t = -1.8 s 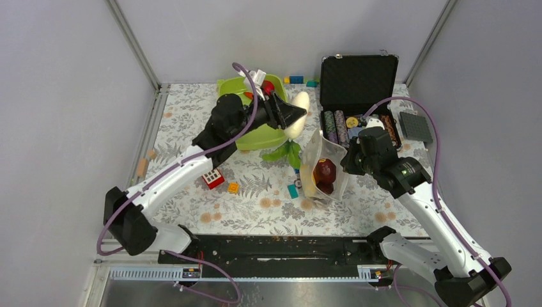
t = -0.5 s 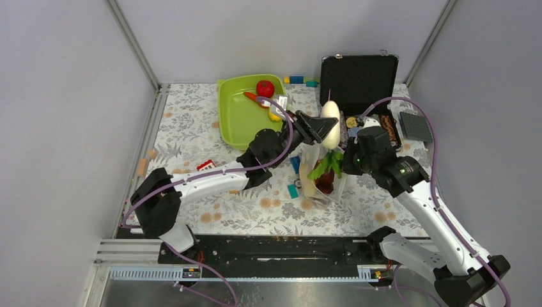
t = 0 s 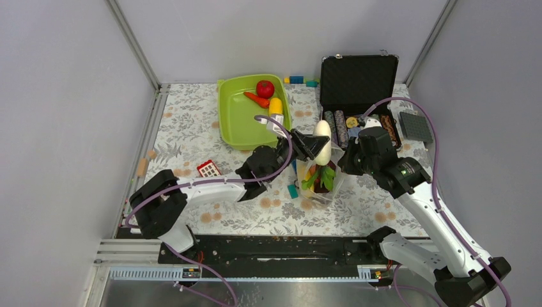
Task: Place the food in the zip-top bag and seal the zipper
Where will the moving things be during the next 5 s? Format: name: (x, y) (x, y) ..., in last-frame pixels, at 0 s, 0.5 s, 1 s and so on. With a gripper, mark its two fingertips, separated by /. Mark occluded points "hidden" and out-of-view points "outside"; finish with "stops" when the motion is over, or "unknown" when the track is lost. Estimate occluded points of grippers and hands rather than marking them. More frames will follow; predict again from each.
white radish with green leaves: (321, 151) (324, 159) (322, 167) (321, 167) (322, 166) (323, 165) (323, 165) (323, 166) (322, 167) (319, 167) (316, 168)
yellow toy fruit: (275, 109) (275, 109) (275, 109) (275, 109) (275, 109) (275, 109) (276, 108) (275, 108) (293, 110) (314, 129) (322, 166)
dark red fruit: (321, 178) (323, 178) (325, 176) (326, 176) (326, 176) (327, 175) (327, 175) (327, 175) (327, 175) (327, 173) (328, 169)
robot's left gripper: (320, 136)/(328, 137) (321, 144)/(333, 153) (314, 140)/(331, 152) (270, 122)/(292, 120) (258, 107)/(275, 100) (267, 114)/(281, 105) (272, 113)/(282, 106) (272, 114)/(282, 108) (279, 92)/(291, 91) (319, 142)/(329, 152) (320, 153)/(333, 169)

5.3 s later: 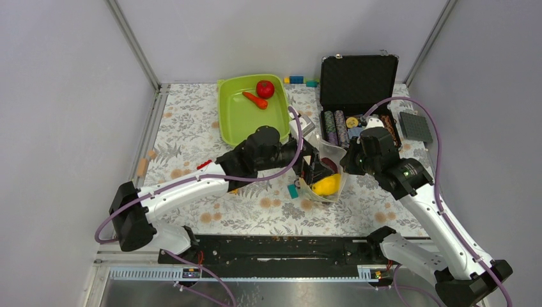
orange carrot: (256, 100) (256, 100) (256, 100) (256, 100) (257, 99) (257, 101) (257, 103) (272, 95) (314, 139) (323, 159) (328, 169)
robot's left gripper: (319, 153)/(334, 171) (302, 138)/(323, 152) (257, 105)/(275, 94) (254, 109)/(266, 95) (257, 107)/(264, 95) (261, 101)/(262, 99) (258, 108)/(260, 105) (276, 104)/(278, 103) (308, 155)/(311, 158) (317, 172)/(321, 175) (315, 173)/(333, 186)

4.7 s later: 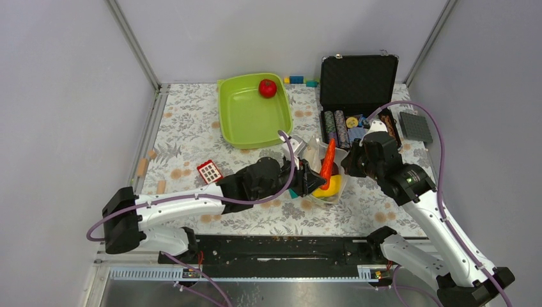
orange carrot: (328, 165) (329, 173) (331, 179) (333, 179) stops
red tomato: (267, 87) (267, 87) (267, 87) (267, 87) (268, 88) (270, 89) (270, 88) (264, 81) (287, 123) (318, 167) (323, 175)
robot's left gripper: (321, 176)/(325, 179) (313, 170)/(332, 184) (273, 119)/(294, 116) (261, 103)/(275, 90) (262, 100)/(271, 84) (263, 95)/(269, 81) (264, 94)/(269, 83) (253, 85)/(261, 75) (294, 115)/(304, 125) (317, 156)/(323, 175) (322, 150)/(332, 176)

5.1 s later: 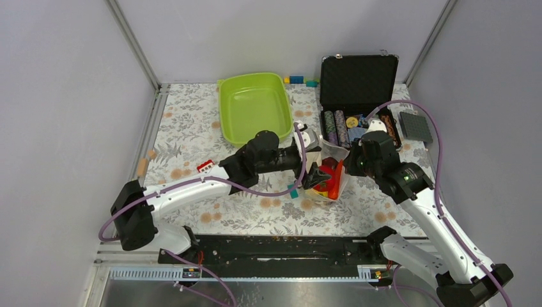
white radish with green leaves: (315, 165) hidden hidden (283, 209) (284, 206) (284, 205) (285, 204) (288, 204) (288, 210) stops
yellow toy fruit: (321, 188) (311, 192) (311, 214) (313, 222) (314, 216) (315, 214) (316, 212) (318, 207) (316, 209) (302, 215) (301, 217)
orange carrot: (335, 181) (326, 187) (318, 198) (312, 200) (312, 196) (314, 195) (316, 194) (320, 192) (316, 187) stops
red tomato: (323, 177) (317, 171) (307, 199) (303, 212) (306, 209) (305, 206) (306, 205) (310, 199) (306, 196) stops
clear zip-top bag: (324, 170) (315, 178) (306, 198) (302, 208) (304, 205) (305, 204) (306, 204) (311, 199) (305, 195) (296, 201) (297, 203)
dark red fruit: (329, 166) hidden hidden hidden (289, 195) (290, 191) (292, 189) hidden hidden hidden hidden
robot's left gripper: (322, 150)/(332, 176) (289, 148)/(302, 176) (251, 168)/(266, 195) (273, 183)/(279, 212) (280, 185)/(284, 215) (287, 185)/(290, 210) (290, 191)/(291, 209) (294, 197)/(294, 197) (287, 193)/(287, 193) (288, 182)/(288, 183) (289, 186)/(289, 186)
robot's right gripper: (344, 162)/(344, 162) (333, 163)/(333, 163) (315, 172)/(315, 172) (301, 183)/(301, 183) (300, 181)/(300, 181) (300, 179)/(300, 179) (300, 178)/(300, 178) (301, 177)/(301, 177) (307, 176)/(319, 162) (290, 190)/(290, 164) (286, 190)/(284, 171)

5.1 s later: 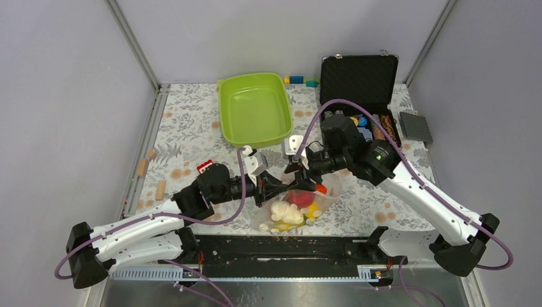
white radish with green leaves: (286, 213) (286, 213) (280, 210) (265, 200) (251, 193) (244, 190) (244, 190) (248, 190) (253, 180) (254, 161) (255, 156)
yellow toy fruit: (302, 217) (302, 217) (296, 215) (289, 206) (283, 194) (275, 191) (275, 190) (277, 190) (273, 186) (266, 177) (264, 175)
orange carrot: (314, 187) (314, 187) (313, 187) (305, 191) (291, 182) (284, 178) (283, 176) (286, 175) (289, 166) (289, 154) (289, 150)
red tomato: (302, 197) (302, 197) (297, 194) (286, 191) (269, 182) (262, 179) (262, 177) (266, 177) (270, 167) (273, 151) (274, 147)
clear zip-top bag: (297, 204) (297, 204) (292, 202) (282, 196) (266, 187) (259, 184) (259, 183) (263, 184) (269, 175) (274, 162) (275, 159)
robot's left gripper: (290, 187)/(290, 187) (290, 187)/(290, 187) (277, 183)/(277, 183) (255, 172)/(255, 172) (231, 167)/(232, 167) (224, 165)/(225, 165) (223, 164)/(223, 164) (227, 165)/(228, 165) (218, 165)/(243, 160) (200, 155)/(224, 145) (176, 163)/(197, 145)
robot's right gripper: (286, 188)/(284, 173) (287, 185)/(287, 181) (284, 183)/(284, 183) (286, 178)/(286, 178) (293, 177)/(293, 177) (303, 176)/(303, 176) (303, 172)/(303, 172) (306, 171)/(306, 171) (307, 168)/(316, 158) (324, 140)/(350, 137) (351, 139)/(374, 148)

